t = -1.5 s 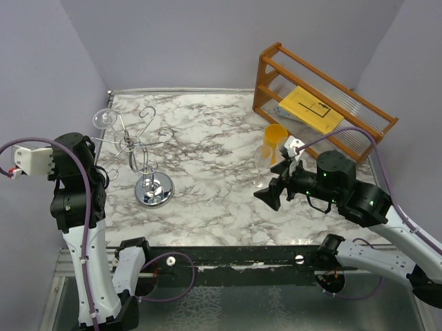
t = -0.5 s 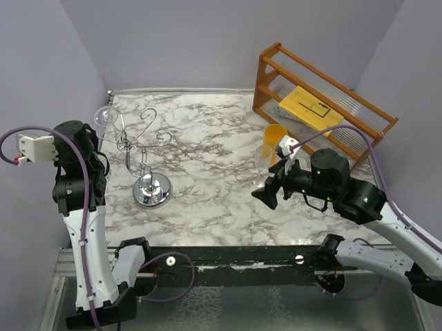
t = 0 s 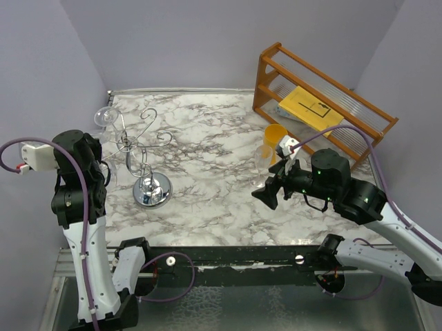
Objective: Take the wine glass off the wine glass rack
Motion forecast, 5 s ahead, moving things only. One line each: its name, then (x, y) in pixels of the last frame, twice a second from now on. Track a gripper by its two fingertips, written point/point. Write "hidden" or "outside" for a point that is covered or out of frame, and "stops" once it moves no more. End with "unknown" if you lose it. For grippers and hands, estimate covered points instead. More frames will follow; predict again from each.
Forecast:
clear wine glass: (104, 160) (81, 167) (57, 174) (80, 138) (132, 110) (174, 117) (188, 131) (198, 141) (201, 140) (202, 138) (235, 138)
robot's left gripper: (89, 139)/(89, 138) (73, 153)/(73, 152) (35, 163)/(35, 161) (53, 125)/(53, 124) (107, 91)/(107, 90) (153, 98)/(152, 97) (160, 118)/(159, 117) (159, 122)/(157, 122) (158, 123)/(157, 123) (164, 117)/(156, 119) (147, 120)/(151, 121)
robot's right gripper: (252, 192)/(268, 169) (252, 192)/(268, 169) (248, 191)/(264, 169) (241, 191)/(256, 171) (225, 179)/(236, 161) (205, 153)/(210, 141) (225, 149)/(213, 135) (235, 158)/(222, 149) (230, 151)/(228, 150) (229, 147)/(228, 146) (256, 153)/(255, 152)

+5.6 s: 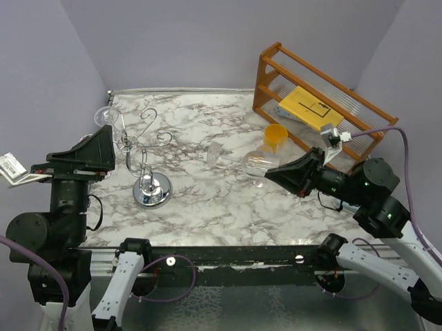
clear wine glass: (250, 162) (264, 176) (273, 184) stops
robot's left gripper: (92, 134)/(110, 124) (85, 133)/(106, 122) (79, 138)/(101, 128) (75, 140)/(98, 130) (74, 141)/(96, 130) (91, 126)/(114, 114) (131, 92)/(155, 79) (84, 74)/(103, 54) (74, 113)/(89, 93) (88, 119)/(99, 106) (95, 119)/(102, 110)
robot's right gripper: (267, 171)/(267, 170) (269, 195)/(271, 194) (270, 186)/(272, 186) (269, 182)/(270, 182) (262, 183)/(271, 180) (259, 170)/(282, 161) (261, 166)/(284, 153) (263, 170)/(285, 154) (257, 174)/(278, 157) (259, 180)/(278, 161) (260, 180)/(280, 160)

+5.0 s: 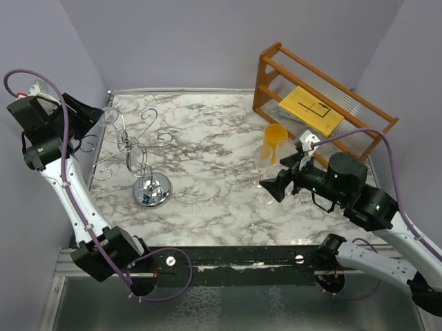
clear champagne flute: (115, 130) (115, 130) (115, 131) (113, 133) (111, 138) (104, 137) (108, 131) (113, 124) (114, 124) (101, 118) (92, 99)
robot's left gripper: (95, 119)/(103, 110) (96, 118)/(103, 111) (98, 118)/(104, 111) (102, 117)/(107, 112) (102, 116)/(104, 114) (103, 114)/(104, 112) (100, 104)/(100, 103) (108, 98)/(108, 97) (113, 104)/(114, 103) (99, 110)/(100, 109) (91, 87)/(91, 87)

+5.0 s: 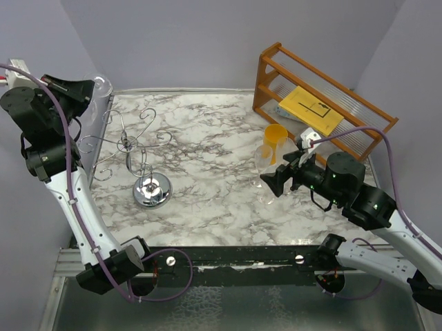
clear champagne flute: (92, 99) (136, 70) (190, 96) (206, 127) (211, 140) (213, 145) (215, 152) (218, 155) (228, 150) (241, 143) (245, 182)
robot's left gripper: (91, 81)/(92, 80) (128, 62)/(128, 62) (165, 86)/(164, 86) (171, 122)/(169, 122) (173, 134)/(172, 134) (174, 132)/(172, 132) (166, 138)/(165, 138) (164, 139)/(162, 139) (171, 134)/(146, 127) (120, 117)/(117, 113) (97, 125)/(104, 118)
robot's right gripper: (261, 174)/(283, 155) (246, 167)/(266, 149) (236, 155)/(251, 143) (250, 155)/(255, 148) (244, 154)/(249, 145) (242, 165)/(240, 151) (249, 178)/(244, 163) (247, 172)/(246, 170) (264, 151)/(264, 150) (256, 153)/(257, 152) (253, 185)/(254, 184)

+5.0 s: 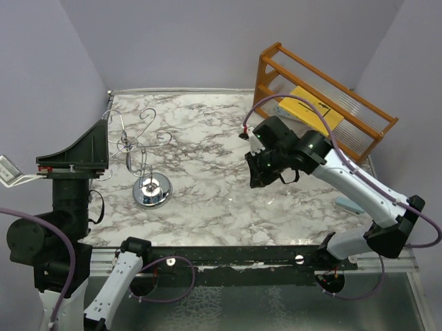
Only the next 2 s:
clear champagne flute: (245, 183) (256, 190) stops
robot's left gripper: (97, 125)/(105, 118) (86, 129)/(95, 123) (85, 131)/(94, 124) (80, 119)/(93, 110) (77, 107)/(101, 95)
robot's right gripper: (253, 185)/(254, 184) (255, 188)/(256, 188) (247, 190)/(260, 180) (253, 154)/(277, 136) (314, 130)/(341, 109)

